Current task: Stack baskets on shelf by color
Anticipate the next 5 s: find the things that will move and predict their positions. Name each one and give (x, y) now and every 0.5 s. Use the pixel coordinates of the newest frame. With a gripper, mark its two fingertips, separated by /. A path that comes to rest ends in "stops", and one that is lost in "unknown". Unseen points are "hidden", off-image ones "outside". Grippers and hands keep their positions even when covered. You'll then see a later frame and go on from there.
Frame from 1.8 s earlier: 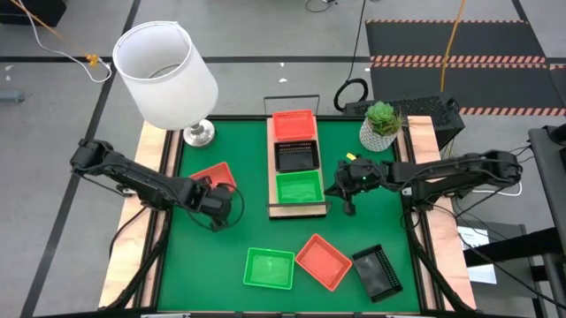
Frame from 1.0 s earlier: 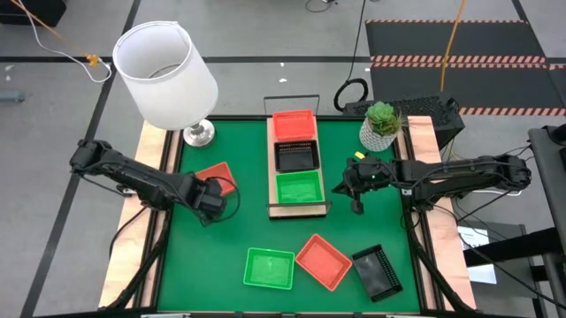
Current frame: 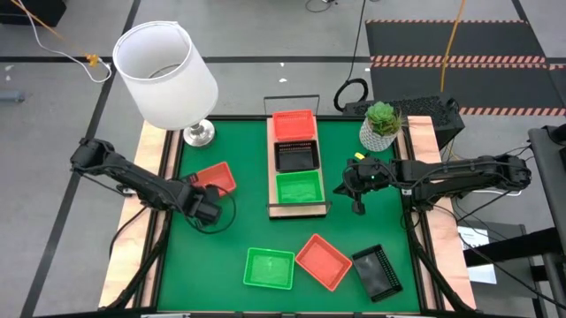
red plastic basket: (213, 181) (227, 159) (243, 138) (269, 115) (289, 105) (296, 113) (296, 117) (295, 119) (294, 122) stops
robot's left gripper: (203, 197)/(205, 202) (211, 197)/(212, 198) (236, 152)/(236, 153) (266, 125)/(266, 126) (275, 123)/(275, 124) (283, 128)/(283, 129) (284, 130)/(284, 132) (283, 132)/(283, 134) (284, 132)/(284, 135) (285, 129)/(285, 136) (275, 123)/(277, 131)
robot's right gripper: (333, 191)/(333, 191) (333, 191)/(333, 191) (332, 191)/(332, 191) (333, 191)/(333, 191) (335, 190)/(335, 190) (335, 190)/(335, 190) (336, 190)/(336, 190) (336, 190)/(336, 190) (336, 190)/(336, 190) (336, 190)/(336, 190) (335, 159)/(335, 159)

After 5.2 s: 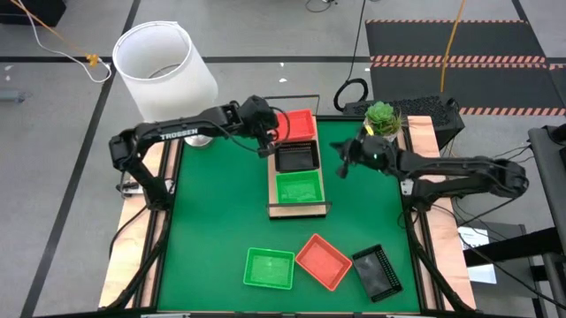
robot's left gripper: (274, 127)/(276, 135) (271, 138)/(273, 146) (266, 149)/(269, 157) (260, 144)/(263, 151) (261, 140)/(264, 147) (261, 145)/(264, 153) (260, 154)/(262, 161) (255, 161)/(257, 169) (258, 161)/(259, 169) stops
robot's right gripper: (330, 144)/(330, 144) (321, 133)/(321, 133) (316, 128)/(316, 128) (314, 132)/(314, 132) (317, 140)/(317, 140) (317, 151)/(317, 151) (320, 159)/(320, 159) (322, 173)/(322, 173) (319, 183)/(319, 183) (318, 184)/(318, 184) (336, 175)/(336, 174)

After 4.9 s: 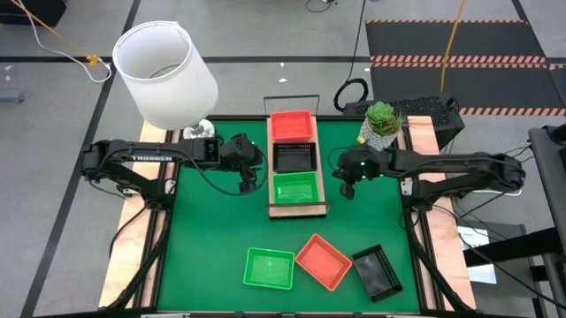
red plastic basket: (324, 261) (324, 261) (324, 261) (324, 261) (324, 261) (328, 264) (323, 222) (313, 164) (297, 116) (291, 117) (295, 118)
robot's left gripper: (260, 160)/(261, 168) (261, 160)/(263, 168) (261, 160)/(263, 168) (261, 160)/(263, 168) (261, 160)/(263, 168) (261, 160)/(262, 169) (251, 161)/(253, 170) (251, 161)/(252, 170) (251, 162)/(253, 171) (254, 171)/(255, 179) (255, 175)/(256, 184)
robot's right gripper: (331, 175)/(331, 175) (348, 199)/(350, 195) (339, 254)/(339, 244) (339, 258)/(339, 248) (339, 257)/(339, 250) (340, 253)/(340, 252) (340, 217)/(340, 216) (333, 148)/(333, 147) (312, 102)/(312, 101) (301, 101)/(301, 101) (305, 105)/(305, 105)

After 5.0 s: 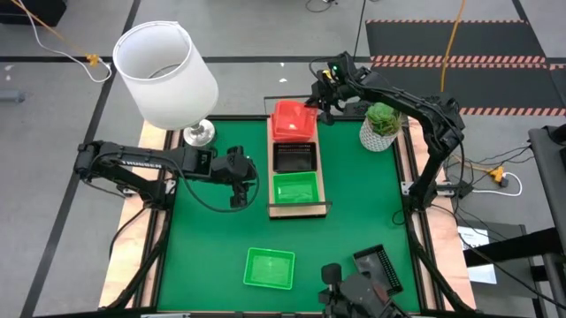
robot's right gripper: (305, 105)/(305, 105) (306, 110)/(306, 109) (307, 112)/(306, 109) (306, 113)/(307, 108) (308, 113)/(308, 109) (307, 115)/(307, 113) (309, 111)/(309, 111) (311, 115)/(312, 114) (310, 112)/(311, 107) (308, 113)/(308, 112) (310, 108)/(310, 108)

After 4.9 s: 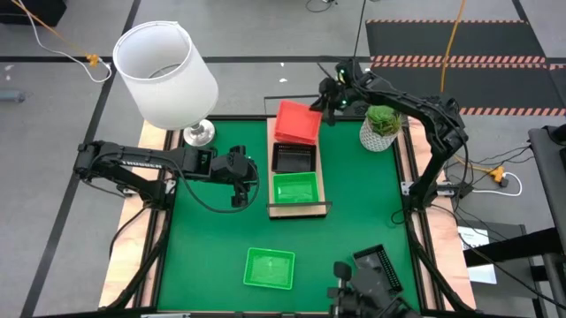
robot's left gripper: (258, 174)/(258, 183) (258, 174)/(258, 183) (258, 175)/(258, 184) (258, 176)/(258, 185) (260, 175)/(260, 184) (262, 174)/(263, 183) (264, 174)/(264, 183) (263, 179)/(263, 188) (255, 230)/(252, 240) (248, 276)/(245, 286) (252, 274)/(250, 286)
robot's right gripper: (309, 109)/(309, 108) (310, 112)/(310, 112) (309, 114)/(310, 110) (310, 125)/(312, 120) (322, 130)/(323, 128) (319, 133)/(319, 133) (316, 126)/(316, 126) (324, 137)/(324, 137) (331, 165)/(331, 165) (334, 171)/(334, 171) (335, 180)/(335, 180)

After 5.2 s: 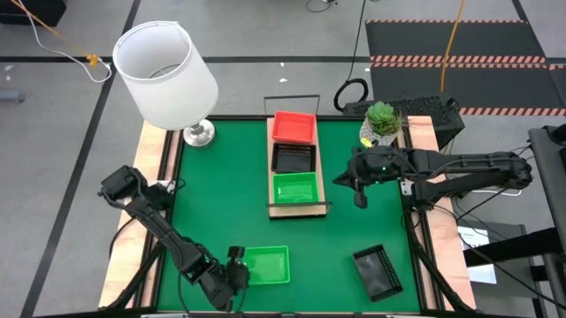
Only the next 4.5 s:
green plastic basket: (265, 265) (271, 266) (278, 238) (286, 193) (293, 182) (295, 185) stops
robot's left gripper: (250, 279)/(248, 287) (250, 280)/(250, 280) (251, 246)/(251, 246) (263, 192)/(263, 192) (275, 191)/(275, 191) (279, 196)/(279, 197) (277, 195)/(277, 197) (278, 193)/(279, 199) (276, 187)/(278, 197) (255, 185)/(256, 196)
robot's right gripper: (333, 182)/(333, 182) (329, 181)/(329, 181) (329, 180)/(329, 179) (331, 175)/(331, 175) (334, 173)/(334, 173) (334, 172)/(334, 172) (334, 172)/(334, 172) (334, 173)/(334, 172) (336, 174)/(336, 173) (342, 206)/(342, 206)

